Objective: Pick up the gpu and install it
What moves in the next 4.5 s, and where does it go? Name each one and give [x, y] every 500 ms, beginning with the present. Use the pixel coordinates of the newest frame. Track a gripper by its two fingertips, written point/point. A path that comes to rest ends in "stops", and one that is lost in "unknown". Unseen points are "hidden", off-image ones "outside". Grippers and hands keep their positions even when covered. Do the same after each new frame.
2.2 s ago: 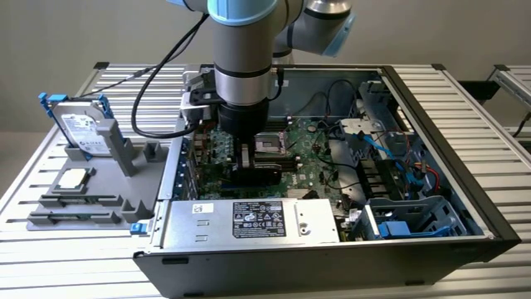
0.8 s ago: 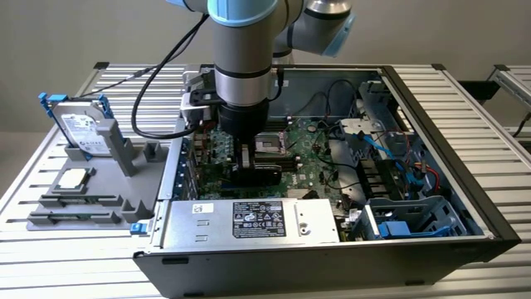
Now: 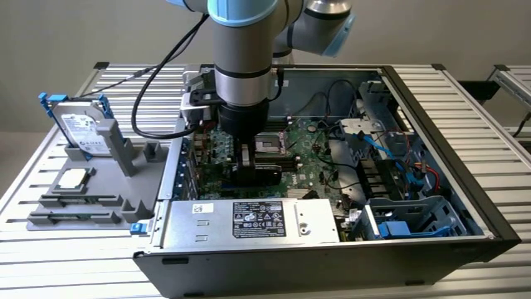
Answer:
gripper: [243, 167]/[245, 182] [243, 163]/[245, 185] [243, 161]/[245, 183] [243, 163]/[245, 179] [243, 162]/[245, 178] [243, 157]/[245, 174] [242, 151]/[244, 167] [242, 146]/[244, 161] [242, 146]/[244, 155] [243, 150]/[243, 150]

